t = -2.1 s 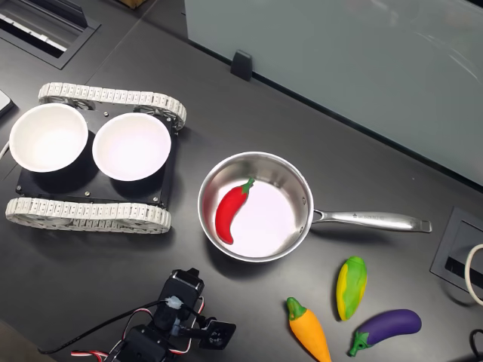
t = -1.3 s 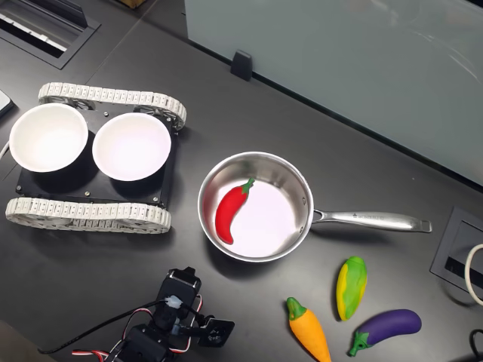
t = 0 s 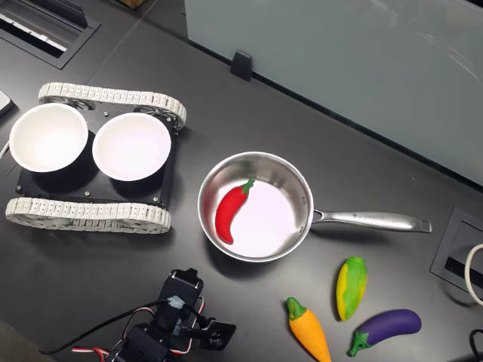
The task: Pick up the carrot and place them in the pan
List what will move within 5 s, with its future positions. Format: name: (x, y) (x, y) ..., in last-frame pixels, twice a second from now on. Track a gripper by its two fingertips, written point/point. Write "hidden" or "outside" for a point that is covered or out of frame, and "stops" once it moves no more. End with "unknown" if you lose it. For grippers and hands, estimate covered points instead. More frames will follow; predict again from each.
robot's right gripper: (197, 266)/(196, 267) (206, 270)/(204, 271) (225, 272)/(223, 273) (246, 275)/(244, 276) (272, 287)/(270, 288) (290, 303)/(288, 302) (306, 317)/(303, 317) (318, 324)/(315, 324) (349, 331)/(323, 330) (373, 336)/(317, 335) (376, 329)/(307, 332)

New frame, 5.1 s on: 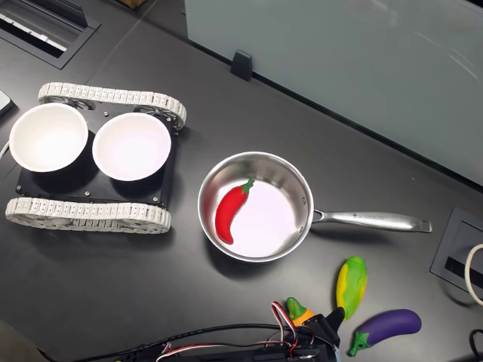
orange toy carrot: (309, 330) (309, 330) (309, 330) (309, 330) (309, 330) (307, 334) (304, 338) (298, 348) (318, 336) (339, 327) (348, 307)
robot's right gripper: (371, 332)/(304, 334) (357, 329)/(293, 332) (347, 332)/(285, 334) (346, 338)/(287, 340) (338, 341)/(284, 341) (322, 341)/(290, 341) (305, 340)/(296, 340) (302, 341)/(298, 341) (334, 331)/(329, 331) (366, 325)/(362, 324) (380, 298)/(376, 297)

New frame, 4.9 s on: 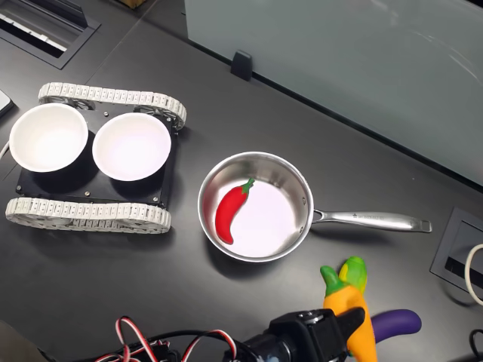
orange toy carrot: (349, 315) (342, 276) (315, 236) (286, 212) (268, 202) (265, 200) (263, 197) (263, 189) (266, 185) (274, 209) (276, 214)
robot's right gripper: (381, 309)/(377, 308) (367, 260)/(363, 260) (333, 214)/(329, 214) (298, 193)/(294, 195) (271, 183)/(268, 185) (267, 183)/(265, 185) (269, 183)/(267, 185) (283, 168)/(262, 184) (291, 163)/(262, 184) (291, 145)/(246, 186) (290, 137)/(236, 188)

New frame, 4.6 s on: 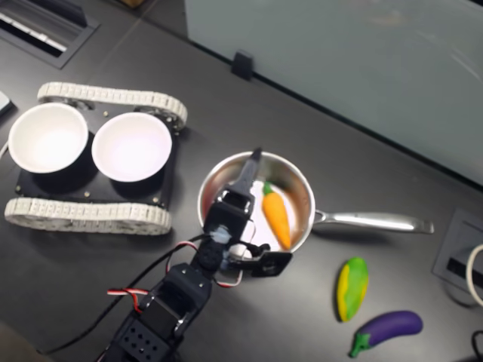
robot's right gripper: (289, 142)/(241, 186) (290, 137)/(236, 187) (253, 165)/(238, 179) (224, 179)/(223, 180) (195, 203)/(194, 203) (192, 221)/(191, 222) (195, 232)/(194, 233) (201, 241)/(200, 242) (204, 253)/(203, 254) (201, 258)/(200, 259) (201, 258)/(200, 259)

